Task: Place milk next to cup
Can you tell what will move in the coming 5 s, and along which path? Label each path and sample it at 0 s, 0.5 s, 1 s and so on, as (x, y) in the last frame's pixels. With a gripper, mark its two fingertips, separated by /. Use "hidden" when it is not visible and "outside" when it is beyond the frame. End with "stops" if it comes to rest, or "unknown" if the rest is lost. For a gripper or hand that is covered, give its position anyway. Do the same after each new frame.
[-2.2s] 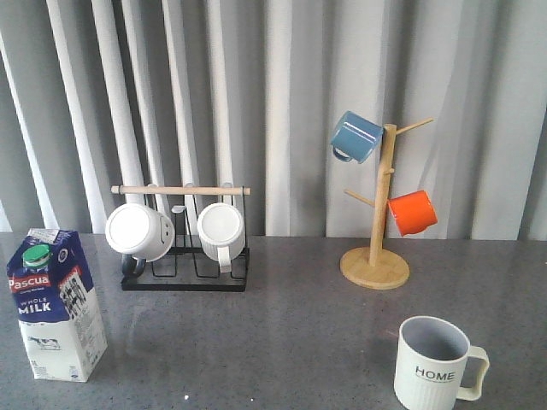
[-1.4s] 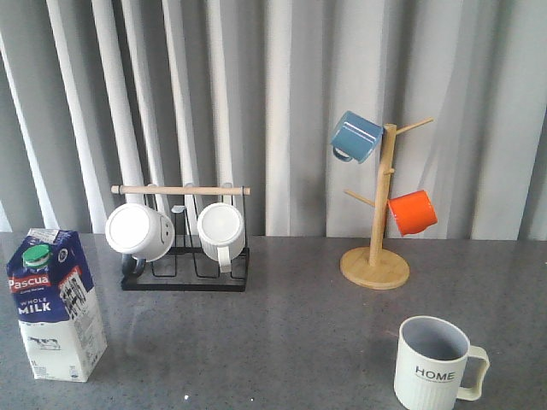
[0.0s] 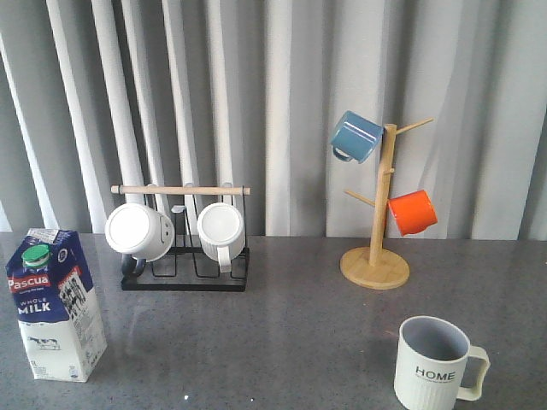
white HOME mug: (436, 364) (436, 364) (436, 364) (436, 364) (436, 364) (436, 364) (414, 360) (360, 349) (306, 339) (295, 341) (293, 346)
robot's right gripper: outside outside outside (503, 395)/outside (510, 408)/outside (493, 392)/(545, 395) (488, 378)/(505, 379) (446, 346)/(449, 346) (337, 323)/(340, 322) (339, 344)/(346, 344) (327, 356)/(353, 354)

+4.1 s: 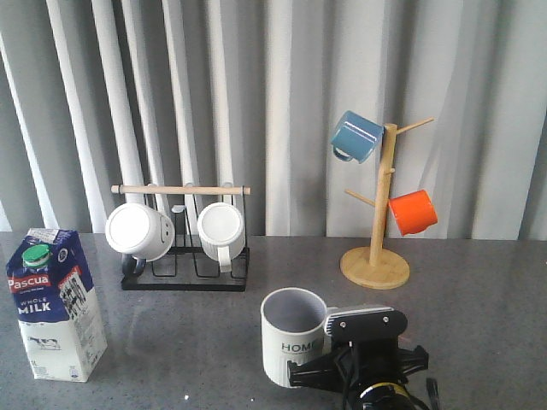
white HOME mug: (297, 337) (295, 342) (293, 347) (291, 352) stops
robot's left gripper: outside outside outside outside outside outside outside outside outside outside/(47, 253) (10, 280)/(68, 276)
robot's right gripper: (341, 332)/(344, 331) (336, 345)/(346, 344) (329, 361)/(356, 359) (345, 318)/(374, 309) (476, 272)/(507, 263) outside stops

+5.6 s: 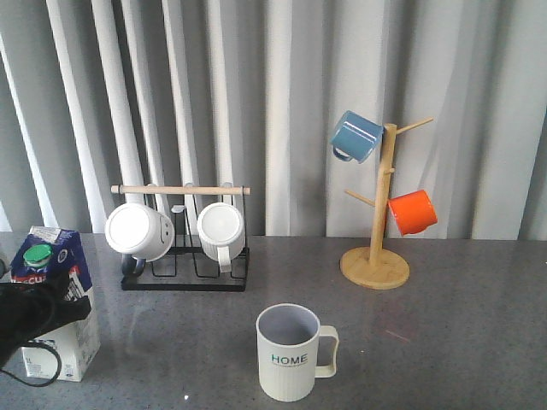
blue and white milk carton: (55, 305) (54, 290) (32, 271) (53, 275) (153, 300) (207, 313) (210, 316) (211, 317) stops
robot's left gripper: (40, 274)/(66, 272) (41, 252)/(69, 253) outside/(7, 195) (14, 232)/(47, 226) (162, 264)/(192, 262) (197, 286)/(224, 283) (194, 286)/(221, 281) (198, 289)/(224, 285) (198, 289)/(224, 285) (195, 290)/(226, 285) (172, 271)/(229, 260)

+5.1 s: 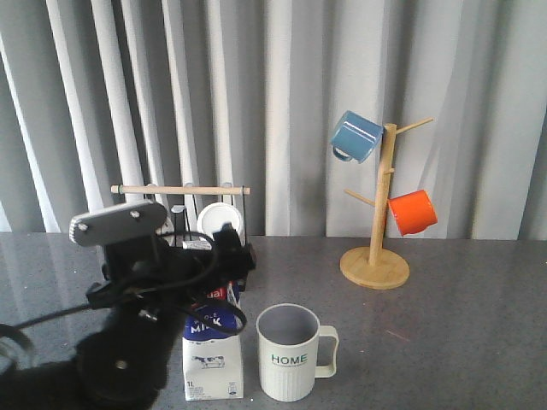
robot's left gripper: (163, 249)/(221, 234) (169, 177)/(170, 176) (201, 176)/(201, 176) (247, 282)/(247, 282) outside outside outside stops

